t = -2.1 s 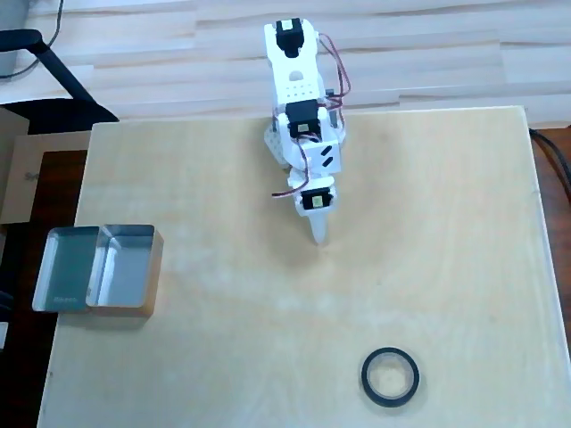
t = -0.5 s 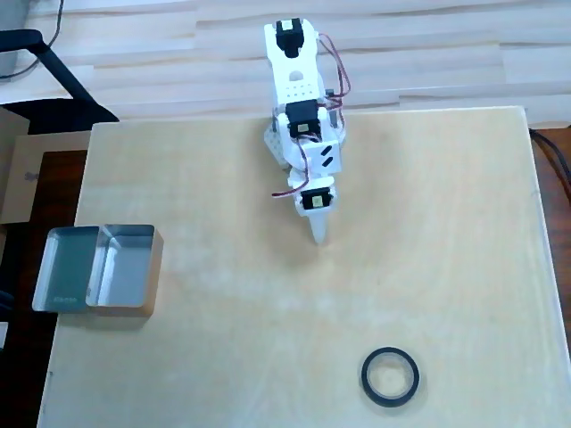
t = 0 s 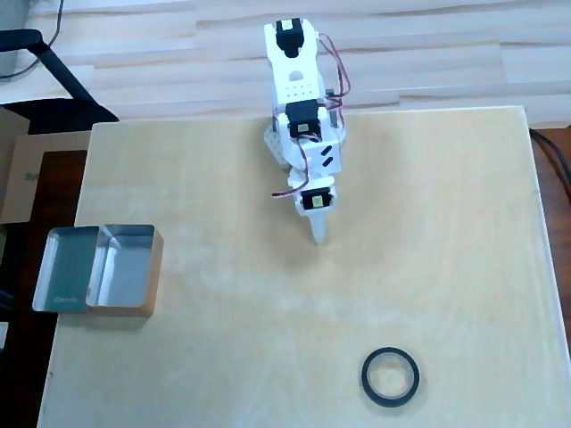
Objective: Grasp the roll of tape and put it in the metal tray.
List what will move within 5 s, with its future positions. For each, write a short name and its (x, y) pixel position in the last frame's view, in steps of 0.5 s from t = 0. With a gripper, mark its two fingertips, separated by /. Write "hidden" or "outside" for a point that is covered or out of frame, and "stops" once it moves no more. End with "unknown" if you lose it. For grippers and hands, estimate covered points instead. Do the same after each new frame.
gripper: (321, 241)/(321, 242) (321, 241)/(321, 242) (321, 241)/(321, 242) (321, 241)/(321, 242) (321, 241)/(321, 242) (322, 242)/(322, 242) (321, 203)/(321, 203) (391, 259)/(391, 259) (428, 310)/(428, 310) (401, 338)/(402, 343) (394, 339)/(398, 366)

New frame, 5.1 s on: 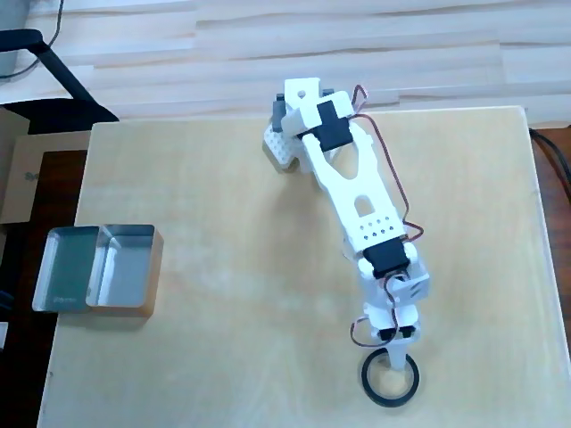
black roll of tape: (390, 377) (390, 376) (391, 374) (397, 368) (313, 349) (214, 309) (154, 256) (135, 233) (114, 234) (110, 247) (112, 255)
gripper: (394, 340)/(397, 367) (393, 345)/(397, 372) (394, 346)/(395, 359) (395, 347)/(395, 349) (346, 336)/(346, 338) (214, 296)/(212, 297) (180, 234)/(178, 235) (151, 226)/(149, 227) (136, 231)/(134, 232) (129, 244)/(127, 245) (130, 244)/(114, 250)

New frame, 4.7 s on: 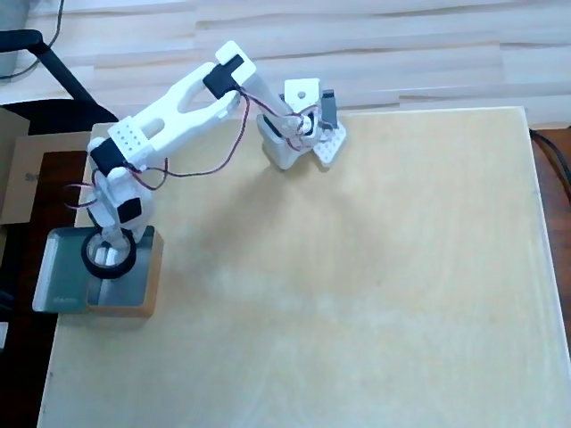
black roll of tape: (109, 252) (114, 256) (120, 260) stops
gripper: (129, 245)/(127, 246) (128, 241)/(112, 247) (95, 237)/(77, 240) (274, 188)/(268, 181) (303, 69)/(299, 53) (309, 142)/(309, 142) (306, 227)/(306, 227) (308, 250)/(308, 250) (308, 255)/(308, 255) (308, 251)/(308, 251) (308, 245)/(308, 245)

